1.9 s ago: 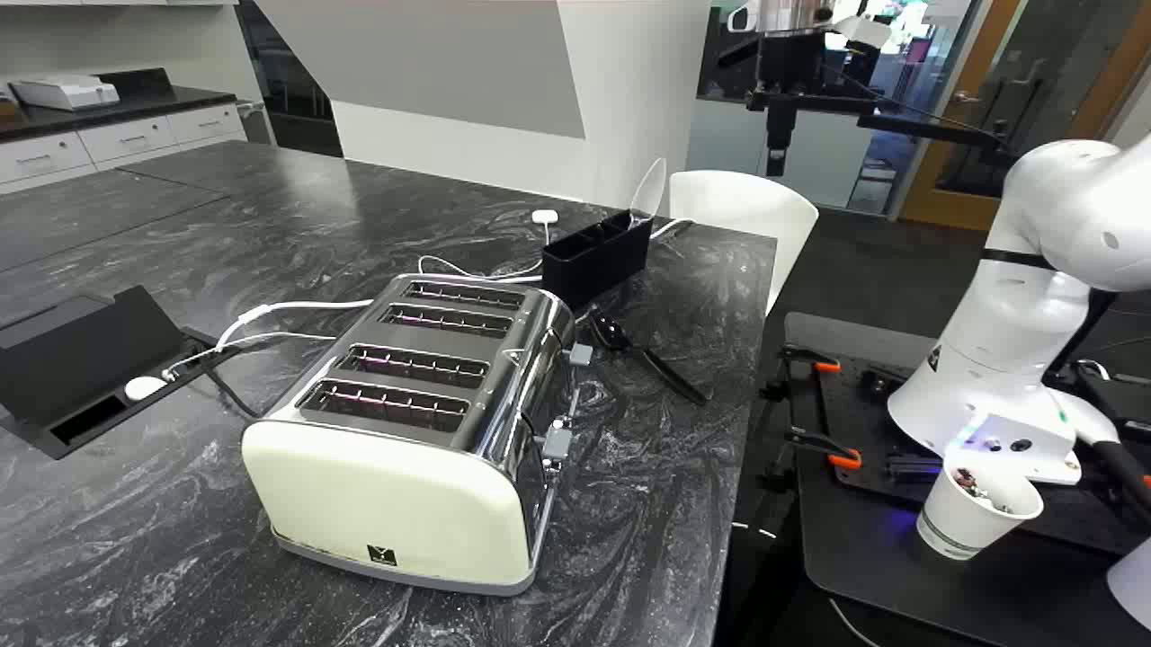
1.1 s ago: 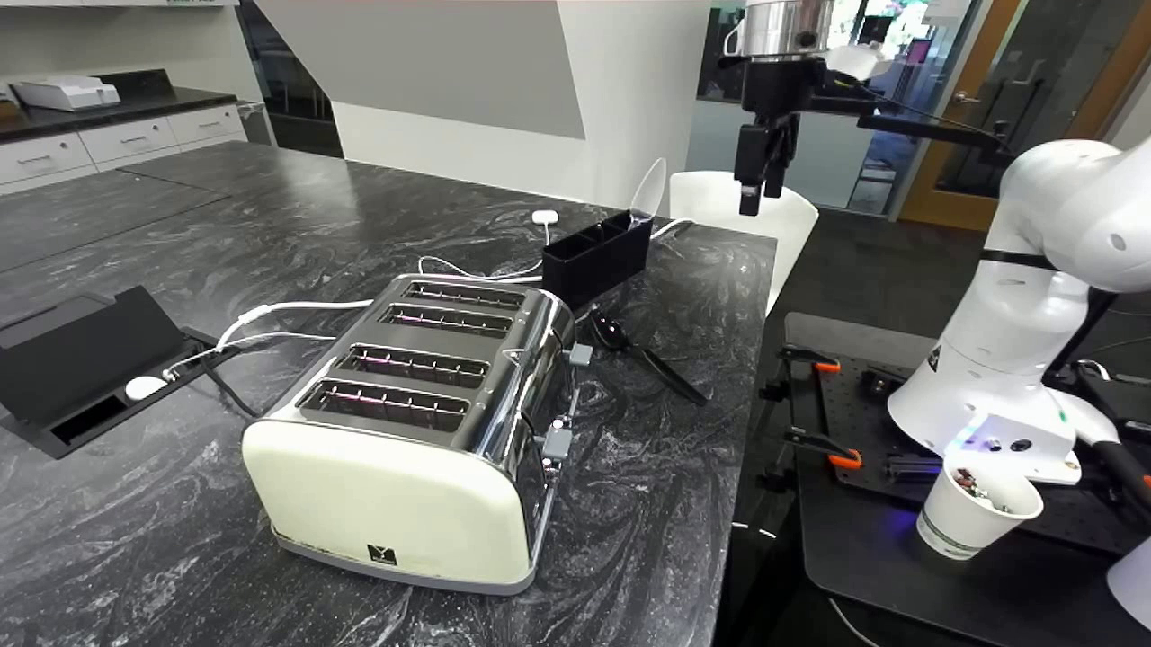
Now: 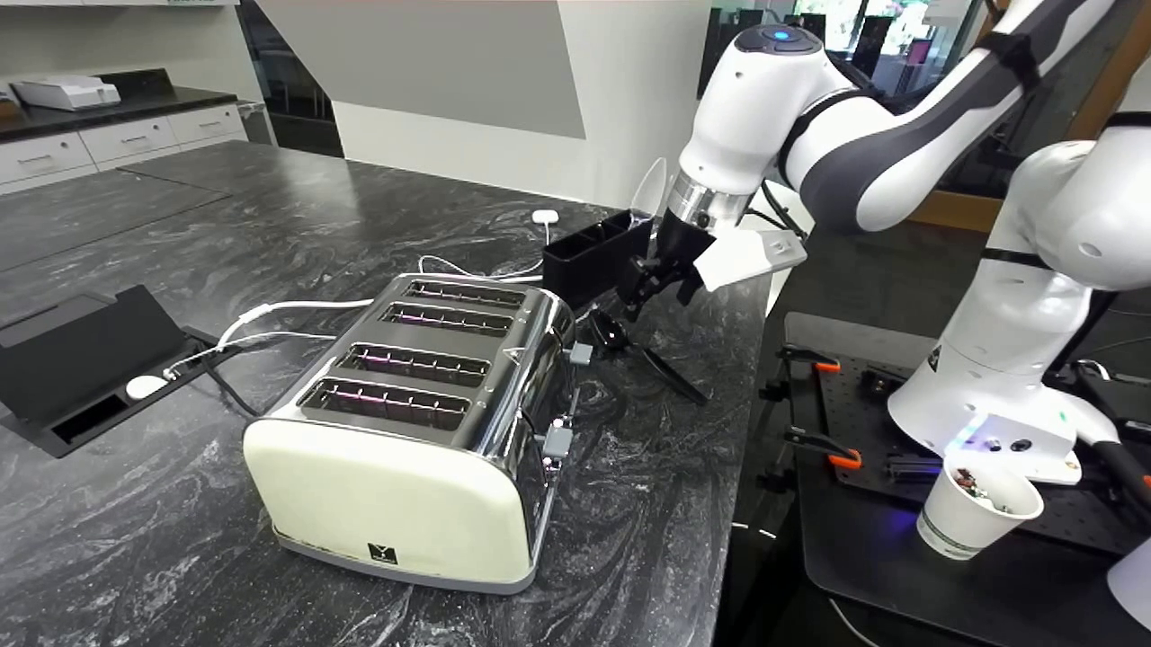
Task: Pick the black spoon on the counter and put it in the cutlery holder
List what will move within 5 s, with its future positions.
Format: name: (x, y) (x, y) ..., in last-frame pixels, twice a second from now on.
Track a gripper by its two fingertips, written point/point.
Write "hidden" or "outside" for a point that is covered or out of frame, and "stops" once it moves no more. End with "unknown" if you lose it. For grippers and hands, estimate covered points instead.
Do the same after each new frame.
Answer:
black spoon: (646, 358) (646, 358) (646, 358) (643, 356) (641, 354) (639, 306) (656, 191) (696, 108) (678, 138) (675, 144) (691, 153)
gripper: (678, 301)/(630, 316) (677, 316)/(633, 337) (670, 336)/(628, 360) (656, 353)/(630, 369) (644, 358)/(634, 364) (640, 316)/(629, 320) (654, 191)/(645, 194) (704, 109)/(700, 115) (682, 134)/(682, 141) (676, 148)/(677, 156) (697, 154)/(692, 163)

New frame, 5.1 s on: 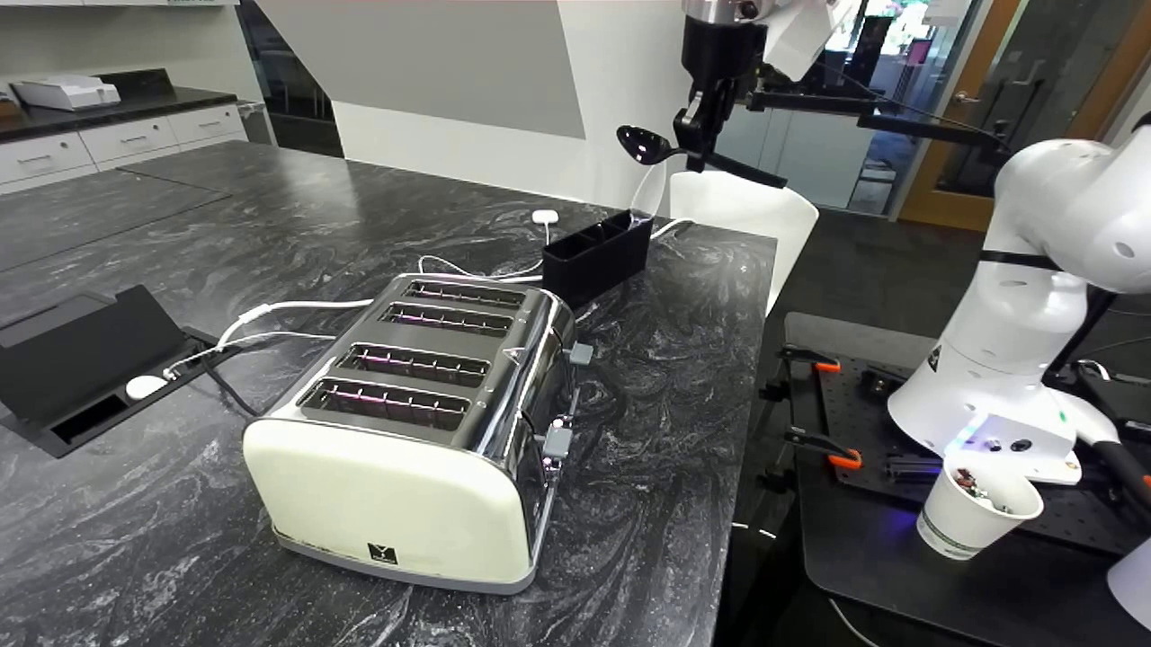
black spoon: (696, 156) (663, 156) (635, 153) (607, 137) (573, 117) (553, 131) (562, 176) (572, 188) (573, 197) (578, 210) (579, 235)
gripper: (700, 159)/(693, 169) (676, 169)/(663, 176) (635, 156)/(619, 159) (625, 150)/(609, 151) (577, 124)/(561, 123) (553, 132)/(539, 132) (568, 172)/(556, 174) (576, 182)/(563, 182) (577, 192)/(564, 193) (583, 204)/(570, 205) (592, 207)/(564, 209)

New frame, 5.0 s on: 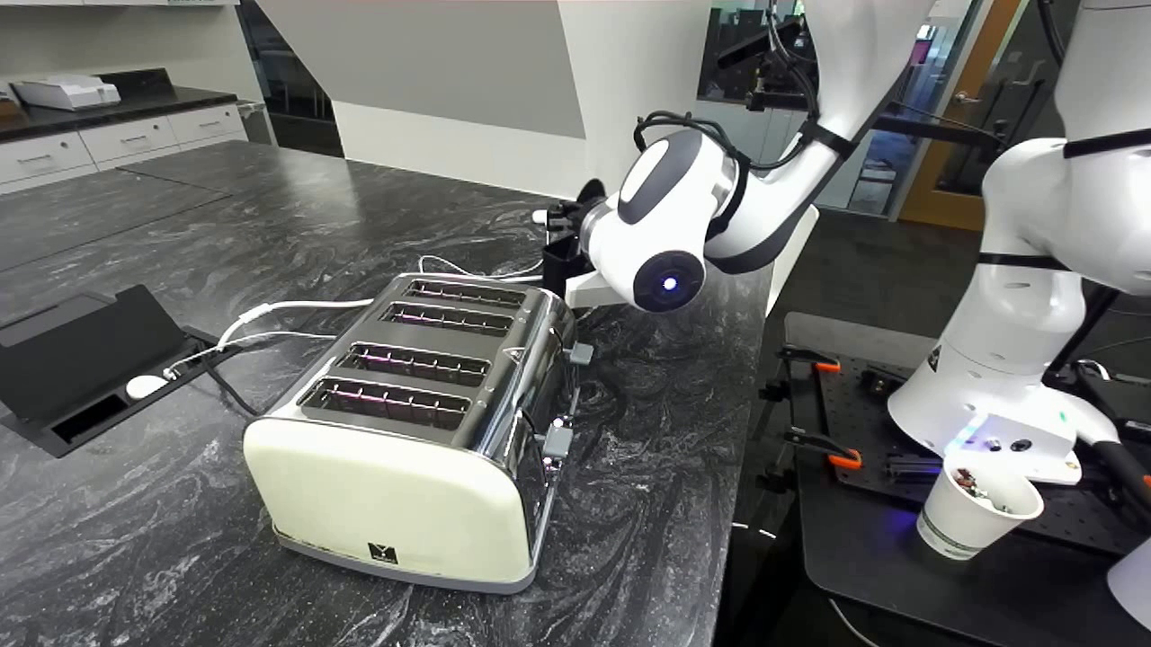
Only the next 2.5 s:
gripper: (592, 207)/(564, 209) (617, 188)/(564, 190) (630, 131)/(576, 134) (650, 117)/(603, 134) (668, 99)/(629, 131) (675, 85)/(638, 119)

